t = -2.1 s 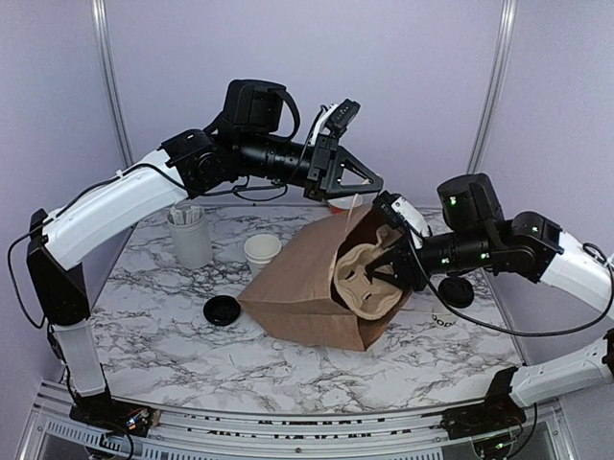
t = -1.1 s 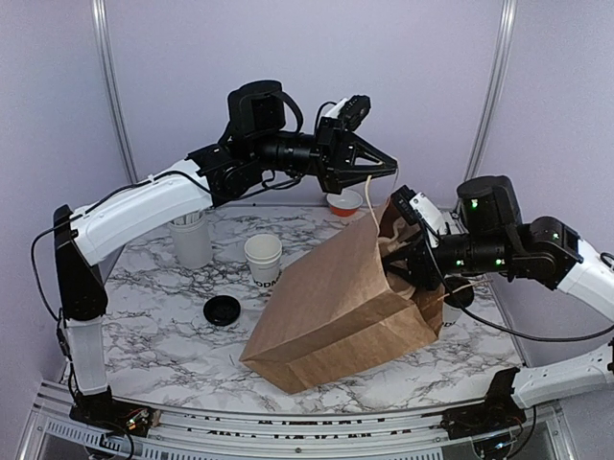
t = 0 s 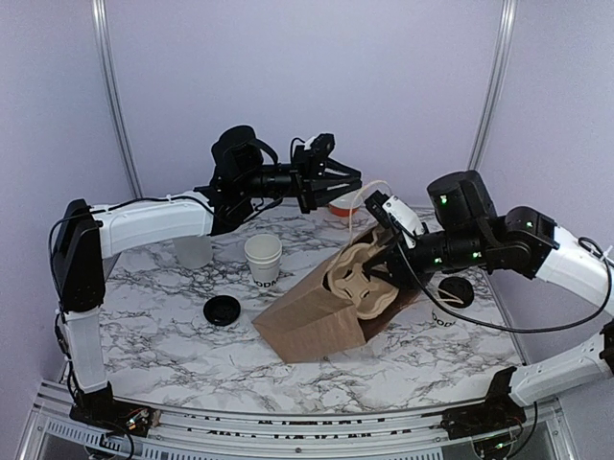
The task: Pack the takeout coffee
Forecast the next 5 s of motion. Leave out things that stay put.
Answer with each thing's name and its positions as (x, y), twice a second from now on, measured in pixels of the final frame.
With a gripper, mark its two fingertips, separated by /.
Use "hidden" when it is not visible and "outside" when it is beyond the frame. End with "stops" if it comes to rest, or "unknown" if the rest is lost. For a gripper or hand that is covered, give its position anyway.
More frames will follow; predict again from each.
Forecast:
brown paper bag: (336, 297) (331, 285) (323, 279) (320, 279) (321, 283) stops
cardboard cup carrier: (369, 273) (353, 266) (340, 259) (333, 256) (331, 254) (332, 255) (332, 255) (332, 257) (331, 259) (330, 266) (329, 270)
robot's left gripper: (359, 184)/(359, 177) (318, 197)/(315, 174) (282, 236)/(292, 225) (265, 280)/(279, 279) (275, 304)/(290, 304) (271, 289)/(286, 288) (250, 204)/(268, 200) (280, 196)/(295, 193) (289, 191)/(289, 191) stops
robot's right gripper: (364, 268)/(374, 258) (347, 262)/(357, 252) (336, 255)/(345, 246) (329, 249)/(339, 240) (326, 250)/(336, 241) (329, 256)/(338, 247) (330, 256)/(338, 247) (328, 258)/(337, 250) (328, 260)/(336, 251) (328, 266)/(336, 258) (326, 269)/(338, 257)

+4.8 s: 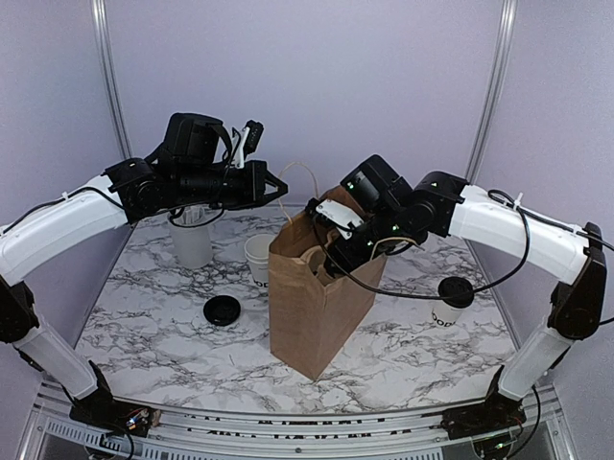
brown paper bag: (323, 284) (324, 284) (336, 286) (339, 293) (340, 292) (342, 287) (333, 286) (332, 285) (333, 284) (330, 282) (321, 285)
cardboard cup carrier: (329, 270) hidden hidden hidden hidden hidden hidden hidden hidden hidden (319, 313)
robot's left gripper: (285, 189)/(285, 189) (285, 190)/(285, 190) (286, 190)/(286, 190) (295, 197)/(296, 197) (298, 198)/(298, 198) (303, 188)/(304, 188) (308, 192)/(309, 192) (312, 196)/(312, 196) (304, 209)/(304, 209) (287, 202)/(288, 201) (276, 210)/(276, 210)
robot's right gripper: (327, 268)/(337, 258) (325, 268)/(340, 253) (324, 260)/(343, 242) (323, 254)/(347, 234) (325, 249)/(351, 230) (330, 242)/(355, 228) (333, 242)/(359, 231) (327, 228)/(353, 220) (333, 191)/(361, 187) (361, 160)/(393, 161) (393, 185)/(427, 188)

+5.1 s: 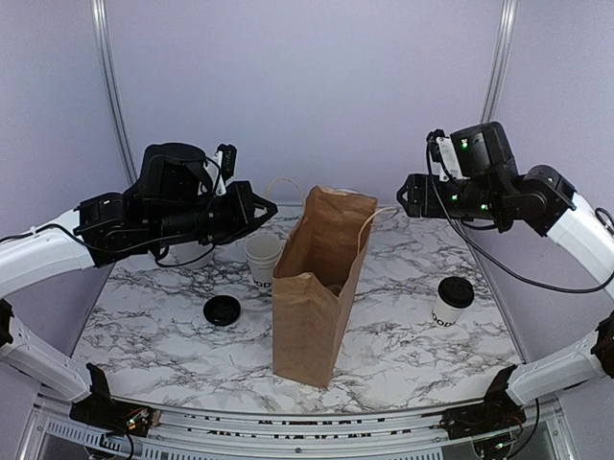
brown paper bag: (319, 286) (316, 288) (307, 291) stops
white coffee cup with black lid: (451, 302) (451, 302) (451, 302) (451, 302) (451, 302) (451, 301) (449, 293) (436, 241) (421, 191) (390, 148) (347, 141)
robot's left gripper: (275, 210)/(276, 210) (261, 219)/(262, 218) (246, 217)/(256, 213) (234, 215)/(252, 211) (230, 211)/(248, 207) (232, 211)/(249, 208) (233, 212)/(250, 209) (235, 211)/(253, 208) (232, 209)/(253, 207) (203, 222)/(222, 222) (204, 316)/(224, 316)
robot's right gripper: (399, 195)/(433, 197) (427, 247)/(459, 251) (442, 267)/(473, 274) (448, 281)/(481, 290) (445, 284)/(474, 291) (443, 284)/(472, 290) (444, 284)/(470, 289) (443, 254)/(470, 259) (418, 169)/(446, 177) (394, 127)/(423, 136) (352, 118)/(382, 125)

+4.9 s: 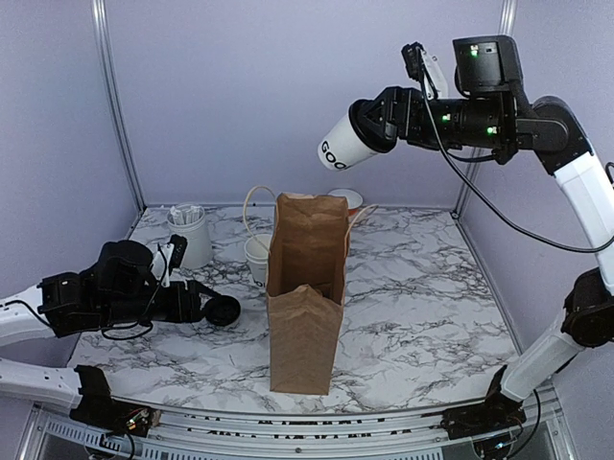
brown paper bag: (307, 291) (307, 291) (318, 290) (354, 286) stops
white coffee cup with black lid: (356, 136) (325, 158) (328, 173) (347, 185) (360, 210) (358, 235) (358, 243) (359, 249) (360, 255) (354, 253) (350, 263)
robot's left gripper: (200, 299)/(220, 298) (231, 352)/(248, 355) (269, 372)/(285, 376) (313, 356)/(329, 359) (309, 343)/(326, 346) (299, 317)/(315, 321) (286, 274)/(302, 277) (289, 195)/(307, 190) (313, 205)/(318, 203) (314, 212)/(314, 212) (307, 219)/(308, 219)
robot's right gripper: (360, 116)/(390, 125) (323, 139)/(355, 143) (326, 152)/(359, 155) (349, 161)/(383, 162) (353, 189)/(387, 187) (345, 217)/(380, 211) (348, 242)/(380, 237) (344, 240)/(376, 235) (343, 243)/(375, 238) (334, 239)/(366, 234) (330, 247)/(361, 241)

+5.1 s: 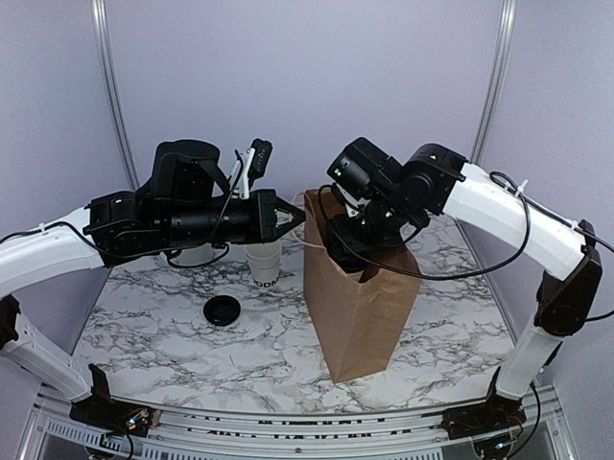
robot's left gripper: (304, 217)/(304, 217) (295, 213)/(295, 213) (295, 213)/(295, 213) (297, 219)/(298, 219) (301, 232)/(301, 232) (290, 223)/(290, 223) stops
robot's right gripper: (330, 252)/(362, 246) (341, 272)/(371, 266) (341, 289)/(371, 282) (335, 279)/(365, 272) (335, 285)/(363, 277) (337, 294)/(366, 286) (345, 312)/(374, 304) (344, 314)/(372, 306) (343, 314)/(371, 306) (341, 313)/(372, 303) (337, 304)/(375, 292)

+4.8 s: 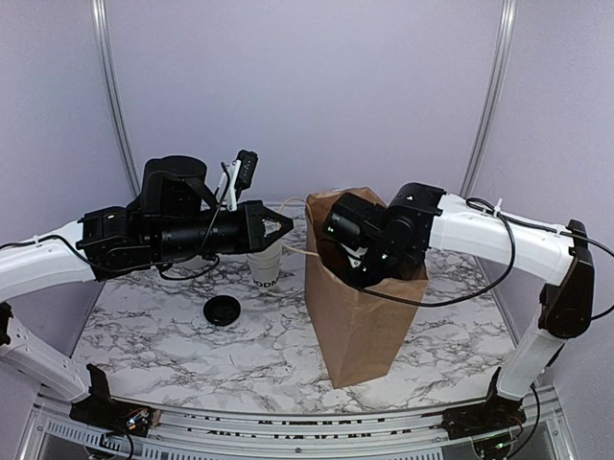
robot's left gripper: (291, 224)/(291, 224) (293, 223)/(294, 222) (293, 223)/(294, 223) (292, 216)/(294, 216) (287, 207)/(297, 205) (257, 190)/(277, 183) (206, 190)/(243, 177) (155, 210)/(193, 194) (159, 230)/(182, 218) (170, 220)/(182, 214) (173, 209)/(175, 208)
robot's right gripper: (339, 307)/(374, 296) (333, 295)/(374, 283) (329, 271)/(372, 261) (325, 244)/(370, 236) (323, 199)/(367, 196) (327, 157)/(371, 155) (386, 142)/(427, 148) (420, 174)/(454, 185) (414, 191)/(443, 201) (416, 191)/(446, 202) (423, 187)/(452, 198)

